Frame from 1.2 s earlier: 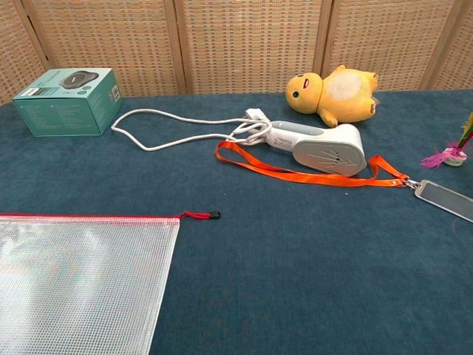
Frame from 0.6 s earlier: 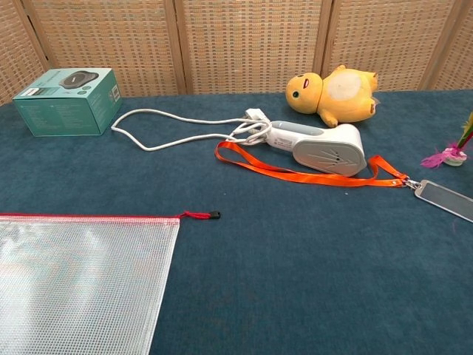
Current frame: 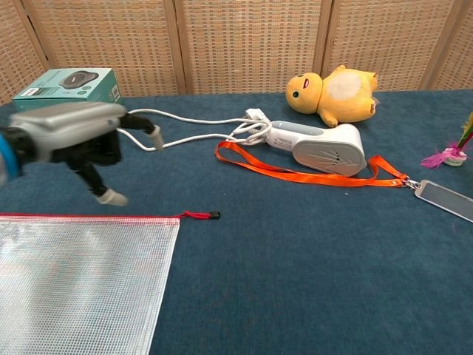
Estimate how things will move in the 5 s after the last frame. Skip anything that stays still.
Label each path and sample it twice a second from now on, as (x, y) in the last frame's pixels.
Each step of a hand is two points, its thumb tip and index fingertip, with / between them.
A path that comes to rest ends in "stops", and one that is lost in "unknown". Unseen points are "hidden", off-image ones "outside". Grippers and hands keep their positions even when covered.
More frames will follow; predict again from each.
mesh pouch with red zipper: (46, 295) (46, 295) (46, 295) (46, 295) (46, 295) (46, 295) (57, 290) (109, 271) (154, 252) (170, 246) (177, 243)
left robot hand: (126, 201)/(160, 148) (194, 215)/(213, 189) (208, 222)/(220, 207) (206, 223)/(215, 211) (203, 221)/(209, 213) (197, 216)/(200, 212) (204, 195)/(207, 191) (227, 139)/(229, 133) (260, 111)/(261, 105) (272, 102)/(273, 96) (274, 98)/(274, 92)
right robot hand: outside outside outside outside outside outside outside (472, 152)/(438, 120) (367, 166)/(344, 137) (293, 171)/(287, 145) (252, 169)/(259, 148)

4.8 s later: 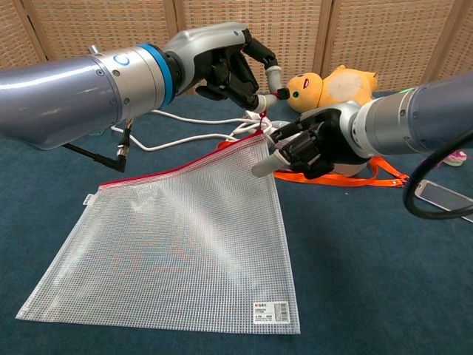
mesh pouch with red zipper: (177, 243) (177, 243) (185, 235) (193, 225) (206, 214) (224, 193) (230, 171) (238, 158) (244, 159) (248, 181) (258, 226)
left robot hand: (276, 98)/(276, 92) (270, 98)/(270, 92) (262, 100)/(263, 94) (238, 106)/(239, 100) (221, 112)/(220, 105) (195, 111)/(196, 103) (147, 106)/(148, 99) (99, 107)/(102, 100) (79, 114)/(83, 108) (73, 117)/(83, 93) (57, 123)/(74, 48)
right robot hand: (253, 172)/(260, 149) (249, 164)/(256, 148) (253, 154)/(258, 148) (257, 140)/(261, 136) (253, 115)/(258, 111) (263, 86)/(269, 83) (289, 66)/(294, 64) (313, 58)/(318, 57) (322, 63)/(327, 63) (329, 81)/(334, 65) (347, 103)/(350, 51)

